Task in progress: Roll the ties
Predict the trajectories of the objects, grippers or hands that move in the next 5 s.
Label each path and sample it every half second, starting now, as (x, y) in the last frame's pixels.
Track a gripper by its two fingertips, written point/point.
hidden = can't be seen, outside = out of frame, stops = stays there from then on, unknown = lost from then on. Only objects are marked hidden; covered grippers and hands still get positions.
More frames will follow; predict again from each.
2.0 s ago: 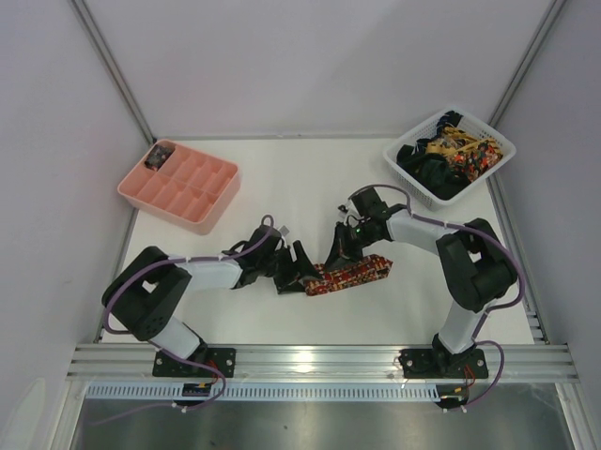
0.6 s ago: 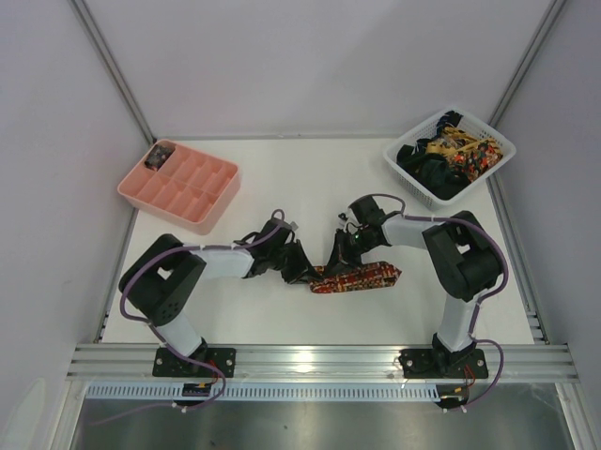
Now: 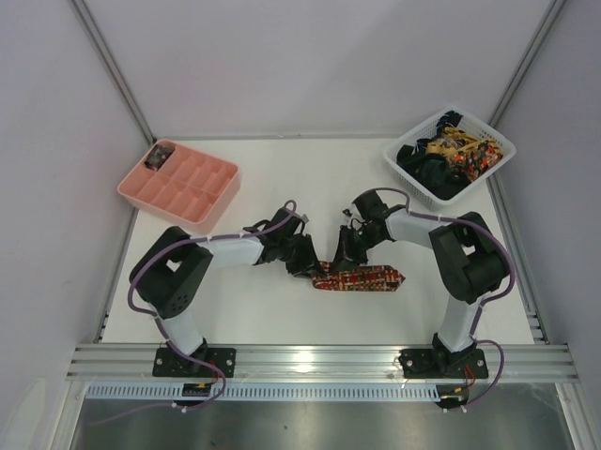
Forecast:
red patterned tie: (355, 278) (353, 277) (352, 277) (352, 277) (353, 278) (354, 284) (353, 283) (352, 283) (349, 278) (343, 266) (343, 266)
robot's left gripper: (319, 276)/(323, 275) (302, 276)/(322, 271) (303, 280)/(315, 279) (317, 298)/(320, 298) (318, 291)/(321, 290) (321, 290)/(323, 290) (300, 289)/(315, 288) (281, 262)/(294, 257) (282, 265)/(295, 259) (282, 281)/(298, 270) (293, 291)/(298, 287)
robot's right gripper: (331, 272)/(331, 272) (333, 255)/(333, 255) (324, 239)/(324, 239) (318, 250)/(318, 250) (316, 264)/(316, 264) (318, 267)/(318, 267) (333, 232)/(335, 232) (363, 299)/(363, 299) (369, 292)/(369, 292) (361, 272)/(362, 272) (321, 226)/(323, 226)

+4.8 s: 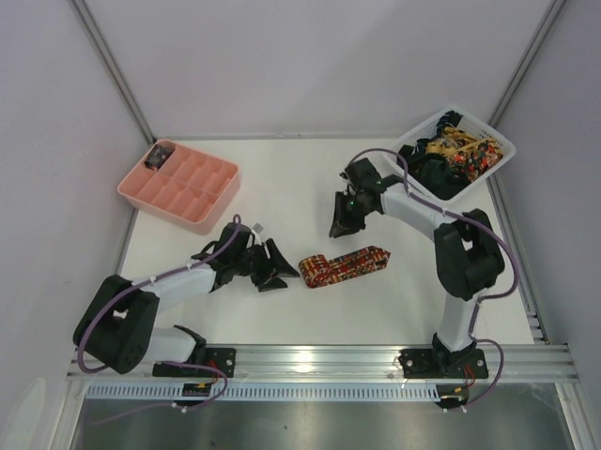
red patterned tie: (343, 266) (343, 266) (343, 266) (343, 266) (347, 271) (347, 271) (349, 274) (349, 275) stops
robot's left gripper: (287, 284)/(298, 275) (315, 297)/(315, 297) (327, 298)/(327, 298) (326, 287)/(326, 287) (325, 286)/(325, 286) (322, 287)/(322, 287) (322, 288)/(322, 288) (318, 292)/(323, 293) (282, 278)/(293, 275) (290, 285)/(307, 278) (297, 290)/(314, 282)
robot's right gripper: (332, 236)/(335, 236) (316, 235)/(317, 235) (319, 245)/(319, 245) (318, 254)/(318, 254) (323, 267)/(323, 267) (319, 242)/(319, 242) (323, 269)/(323, 269) (321, 245)/(321, 245) (321, 257)/(321, 257) (319, 259)/(319, 259) (327, 268)/(327, 268)

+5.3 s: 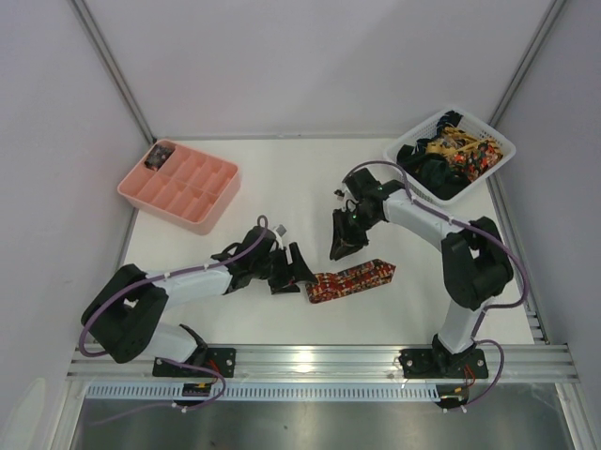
red patterned tie: (349, 280) (352, 280) (355, 279) (359, 279) (364, 283) (367, 283) (368, 283) stops
robot's left gripper: (300, 288)/(316, 280) (304, 292)/(320, 284) (314, 285)/(330, 277) (325, 279)/(342, 272) (341, 272)/(357, 266) (354, 278)/(371, 273) (361, 277)/(378, 274) (326, 262)/(342, 258) (306, 275)/(324, 269) (322, 281)/(339, 272) (339, 284)/(356, 277)
robot's right gripper: (332, 258)/(335, 258) (335, 283)/(335, 283) (331, 285)/(332, 285) (342, 284)/(342, 284) (351, 282)/(352, 283) (368, 282)/(370, 283) (378, 275)/(381, 277) (350, 274)/(354, 275) (352, 274)/(359, 277) (361, 278)/(368, 281) (362, 279)/(369, 282)

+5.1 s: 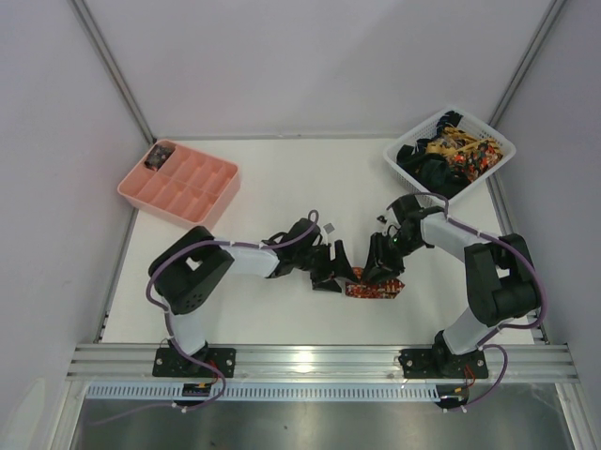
red patterned tie: (373, 285) (372, 285) (372, 286) (373, 287) (374, 287) (375, 287) (349, 268) (308, 232) (241, 173) (226, 173) (226, 178)
robot's left gripper: (342, 289)/(359, 282) (347, 289)/(363, 282) (348, 289)/(365, 282) (354, 288)/(371, 282) (358, 288)/(369, 285) (360, 287)/(369, 285) (346, 281)/(356, 280) (299, 230)/(309, 227) (235, 182)/(246, 180) (222, 174)/(233, 174) (223, 179)/(234, 179)
robot's right gripper: (362, 279)/(370, 282) (365, 278)/(372, 281) (371, 287)/(377, 290) (372, 287)/(378, 290) (372, 288)/(379, 291) (374, 288)/(380, 291) (375, 264)/(381, 267) (373, 261)/(380, 265) (354, 269)/(361, 272) (347, 284)/(354, 285) (352, 302)/(359, 303)

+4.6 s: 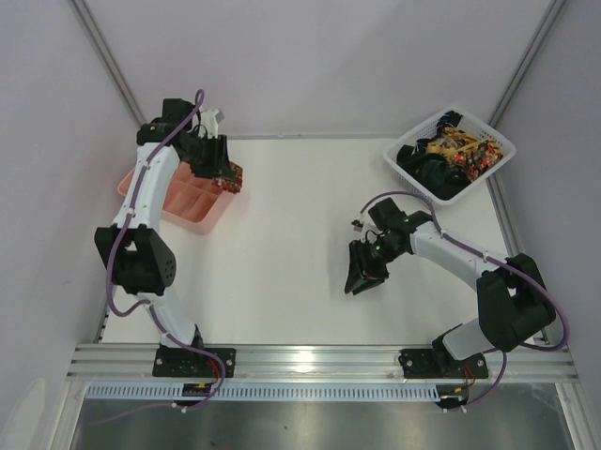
robot's left gripper: (222, 178)/(233, 178) (221, 180)/(231, 181) (212, 172)/(223, 174) (211, 178)/(221, 179) (210, 179)/(220, 181) (217, 187)/(227, 189) (215, 186)/(229, 189) (213, 184)/(230, 187) stops
robot's right gripper: (346, 291)/(353, 292) (352, 302)/(359, 303) (350, 300)/(357, 300) (349, 299)/(356, 300) (348, 296)/(355, 297) stops

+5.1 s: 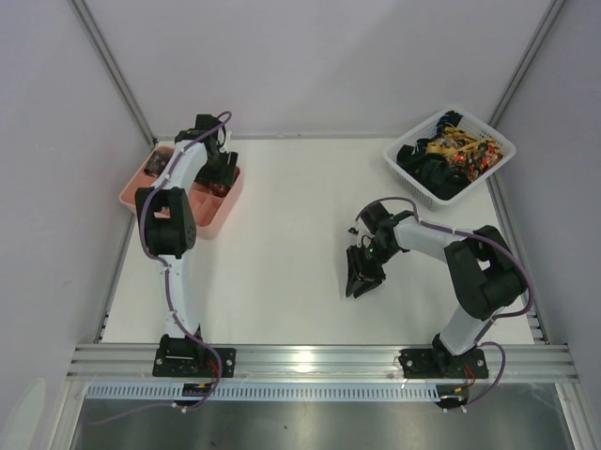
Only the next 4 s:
robot's left gripper: (210, 188)/(230, 190) (210, 190)/(230, 192) (211, 189)/(231, 191) (211, 190)/(231, 191) (214, 191)/(234, 191) (212, 193)/(232, 193) (212, 191)/(233, 191) (211, 183)/(233, 182) (235, 186)/(264, 183)
robot's right gripper: (347, 294)/(354, 295) (347, 295)/(354, 296) (347, 295)/(354, 296) (347, 295)/(354, 296) (347, 295)/(354, 296) (346, 295)/(353, 296) (346, 295)/(353, 296) (344, 293)/(351, 294) (342, 267)/(362, 270)

